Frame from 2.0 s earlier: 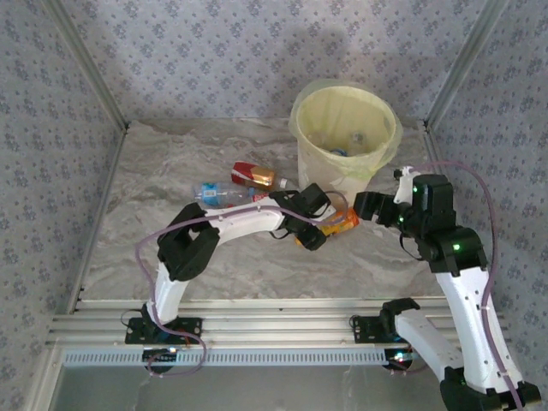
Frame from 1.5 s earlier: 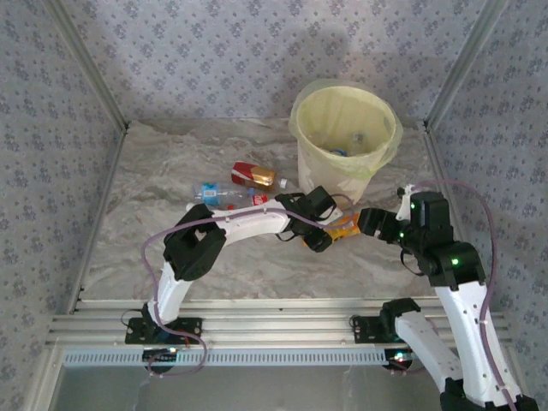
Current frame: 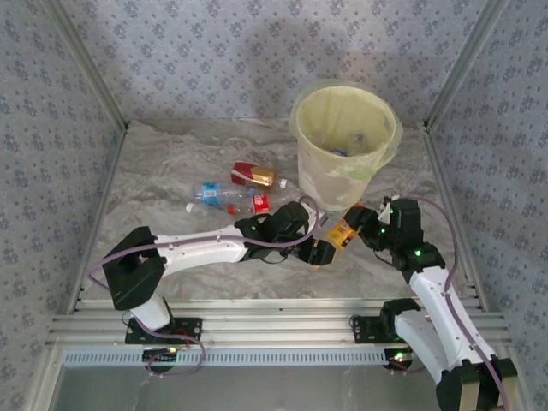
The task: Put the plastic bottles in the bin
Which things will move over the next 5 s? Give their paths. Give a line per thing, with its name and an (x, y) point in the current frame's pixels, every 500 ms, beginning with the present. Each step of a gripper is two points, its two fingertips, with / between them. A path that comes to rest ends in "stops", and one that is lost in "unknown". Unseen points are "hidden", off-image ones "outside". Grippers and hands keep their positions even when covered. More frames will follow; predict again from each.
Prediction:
orange drink bottle: (340, 234) (348, 178) (355, 122) (353, 130) (352, 144) stops
red-capped water bottle with red and white label: hidden hidden (284, 217) (284, 217) (285, 218) (286, 222) (287, 227) (299, 233) (307, 238) (314, 224) (342, 137)
robot's left gripper: (318, 248)/(333, 255) (302, 217)/(324, 234) (264, 208)/(288, 228) (263, 207)/(283, 225) (273, 209)/(287, 226) (272, 214)/(284, 230) (275, 225)/(286, 237) (282, 238)/(296, 245) (293, 243)/(307, 250) (289, 231)/(309, 245) (269, 213)/(291, 231)
robot's right gripper: (345, 215)/(354, 225) (347, 156)/(357, 162) (359, 94)/(373, 100) (357, 98)/(375, 103) (354, 113)/(383, 118) (355, 171)/(383, 175) (342, 217)/(361, 227) (322, 217)/(340, 229) (312, 217)/(329, 228) (319, 203)/(331, 208) (345, 122)/(362, 123)

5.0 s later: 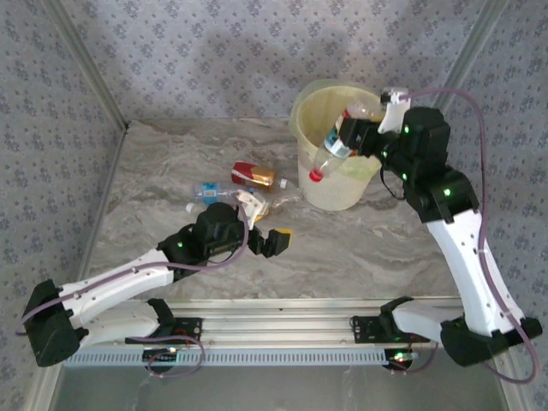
orange drink bottle: (353, 148) (361, 134) stops
red-capped water bottle with red and white label: (342, 137) (358, 110) (364, 100) (366, 102) (350, 123) (346, 127) stops
cola bottle with red label: (266, 203) (266, 203) (266, 203) (266, 203) (266, 203) (266, 203) (267, 205) (269, 207) (271, 212) (287, 220) (296, 221)
white bin with yellow liner: (343, 144) (351, 132) stops
robot's left gripper: (268, 212)/(291, 231) (248, 212)/(273, 232) (245, 215)/(270, 235) (229, 199)/(255, 215) (236, 195)/(258, 212) (251, 192)/(265, 211) (256, 196)/(268, 215) (257, 204)/(268, 222) (263, 210)/(272, 222) (279, 216)/(291, 222) (291, 218)/(303, 222)
robot's right gripper: (345, 120)/(363, 121) (362, 79)/(380, 84) (381, 64)/(392, 73) (374, 78)/(389, 86) (362, 93)/(388, 103) (352, 139)/(379, 143) (339, 198)/(362, 200) (335, 208)/(356, 212) (335, 209)/(354, 218) (315, 202)/(335, 213) (305, 194)/(326, 202)

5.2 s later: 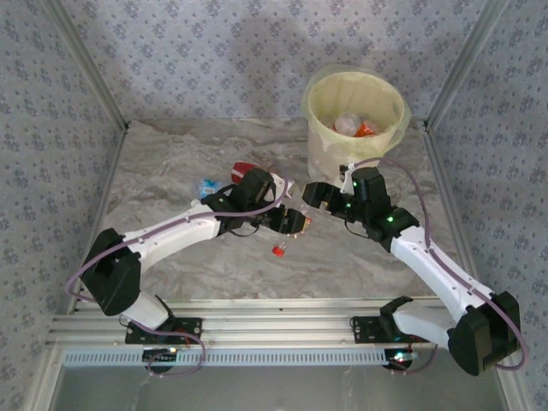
cola bottle with red label: (298, 220) (300, 221) (313, 199) (337, 142) (367, 97) (384, 89) (383, 96) (381, 109) (382, 120) stops
robot's left gripper: (292, 219)/(305, 223) (294, 220)/(306, 225) (286, 207)/(308, 217) (244, 196)/(272, 207) (216, 214)/(246, 221) (200, 224)/(232, 227) (187, 234)/(217, 226) (188, 235)/(216, 223) (191, 234)/(218, 221) (203, 231)/(224, 218) (207, 234)/(224, 222)
robot's right gripper: (304, 192)/(324, 201) (306, 189)/(322, 197) (313, 174)/(325, 179) (339, 115)/(355, 118) (370, 60)/(387, 65) (397, 51)/(416, 55) (373, 72)/(400, 74) (366, 79)/(398, 81) (336, 119)/(367, 115) (320, 169)/(349, 163) (310, 180)/(337, 174)

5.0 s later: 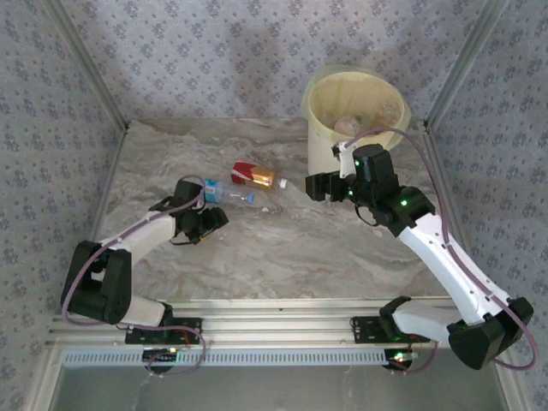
clear bottle with white cap: (211, 222) (223, 220) (254, 222) (269, 219) (276, 211) (296, 173) (337, 91) (337, 90) (336, 100) stops
robot's left gripper: (208, 234)/(224, 223) (221, 233)/(236, 228) (249, 239)/(263, 243) (263, 236)/(277, 243) (267, 227)/(282, 235) (266, 215)/(289, 228) (249, 205)/(275, 217) (215, 204)/(244, 201) (212, 208)/(239, 200) (219, 206)/(242, 197) (225, 210)/(241, 204)
robot's right gripper: (309, 180)/(336, 175) (294, 194)/(316, 195) (279, 193)/(299, 200) (268, 200)/(286, 208) (264, 204)/(280, 210) (280, 174)/(293, 178) (329, 81)/(345, 85) (327, 77)/(346, 81) (322, 82)/(350, 85) (319, 94)/(352, 93) (310, 133)/(342, 128)

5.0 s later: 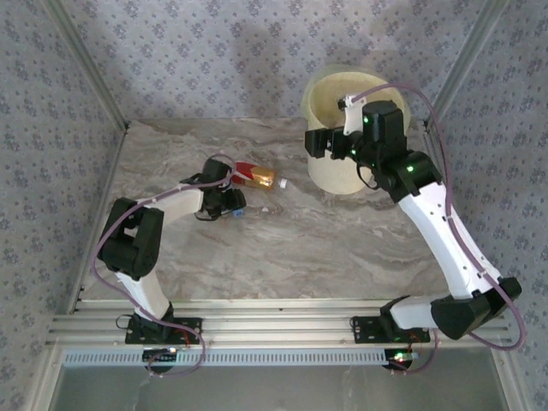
bottle with blue label and cap: (223, 191) (233, 194) (243, 197) (253, 199) (263, 199) (289, 163) (334, 96) (353, 73) (366, 85) (364, 95) (363, 105)
robot's left gripper: (225, 210)/(240, 204) (224, 215)/(234, 211) (241, 229)/(250, 229) (248, 229)/(257, 231) (254, 227)/(265, 230) (250, 214)/(274, 223) (246, 216)/(271, 225) (233, 209)/(261, 212) (219, 199)/(247, 196) (221, 189)/(248, 184) (231, 166)/(257, 171)
robot's right gripper: (309, 134)/(342, 128) (291, 171)/(320, 168) (264, 182)/(288, 188) (249, 179)/(268, 186) (249, 180)/(263, 186) (275, 149)/(288, 152) (333, 67)/(354, 67) (345, 52)/(368, 52) (355, 60)/(389, 57) (336, 80)/(375, 73) (310, 160)/(344, 152)

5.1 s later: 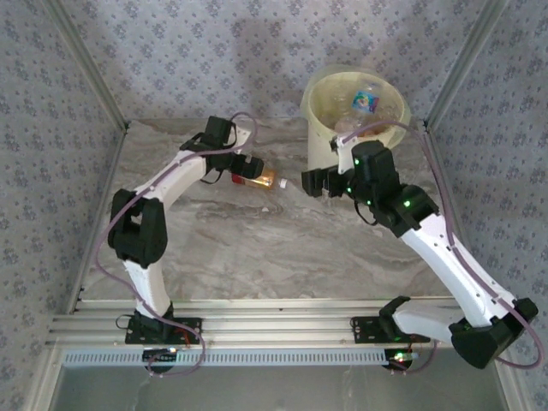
red and gold tea bottle: (257, 176) (257, 176) (259, 187) (267, 197) (267, 196) (268, 194) (270, 192) (274, 145) (309, 92) (332, 82) (334, 92)
robot's left gripper: (234, 160)/(259, 168) (246, 152)/(264, 162) (250, 177)/(267, 181) (247, 212)/(268, 216) (235, 217)/(259, 231) (220, 227)/(245, 244) (220, 227)/(245, 245) (222, 225)/(246, 243) (227, 221)/(252, 238) (229, 222)/(253, 238) (217, 214)/(245, 226)
robot's right gripper: (306, 173)/(338, 164) (295, 217)/(324, 208) (292, 218)/(320, 219) (287, 207)/(313, 213) (264, 191)/(292, 193) (254, 198)/(281, 199) (258, 199)/(277, 199) (257, 159)/(277, 155) (302, 88)/(324, 88) (320, 89)/(344, 93) (325, 87)/(359, 92)

